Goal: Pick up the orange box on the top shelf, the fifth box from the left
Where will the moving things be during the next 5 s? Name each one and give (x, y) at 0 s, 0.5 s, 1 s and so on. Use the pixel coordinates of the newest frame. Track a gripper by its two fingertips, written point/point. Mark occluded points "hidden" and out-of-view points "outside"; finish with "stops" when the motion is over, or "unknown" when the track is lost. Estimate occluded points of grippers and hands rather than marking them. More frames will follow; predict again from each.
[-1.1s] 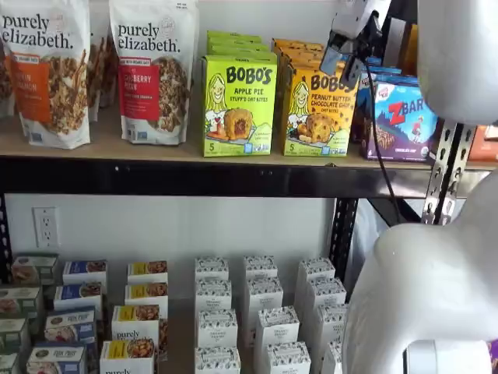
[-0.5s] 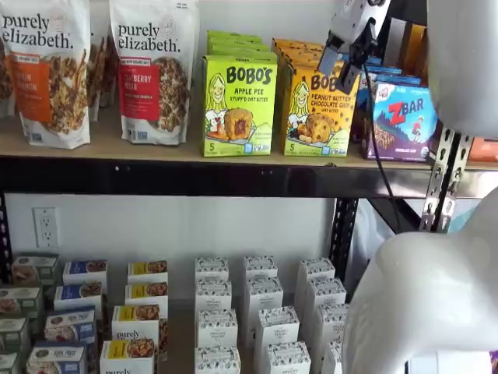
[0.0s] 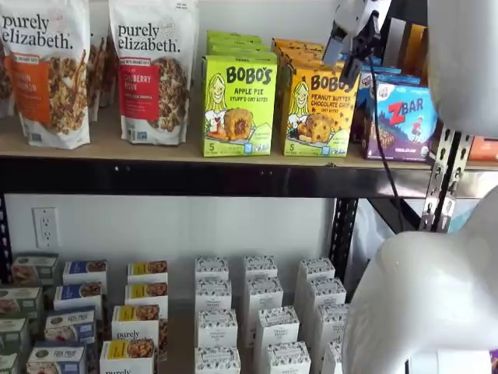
robot gripper: (328, 63)/(347, 83) (332, 50)/(349, 72) (329, 51)/(344, 69) (326, 59)/(342, 77) (327, 67)/(343, 86) (330, 76)/(346, 93) (331, 81)/(346, 99) (331, 84)/(345, 101) (332, 84)/(345, 101) (332, 84)/(345, 102) (335, 89)/(343, 102)

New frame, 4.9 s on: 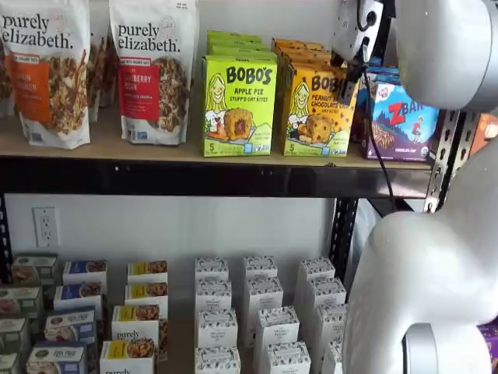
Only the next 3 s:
orange Bobo's peanut butter box: (319, 110) (320, 110) (321, 110) (322, 108) (324, 105) (330, 108) (336, 111)
robot gripper: (335, 87)/(344, 102) (338, 95)/(341, 102) (338, 95)/(341, 102) (340, 90)/(343, 97) (342, 86)/(345, 93) (348, 88)/(352, 95) (355, 91)/(359, 98)

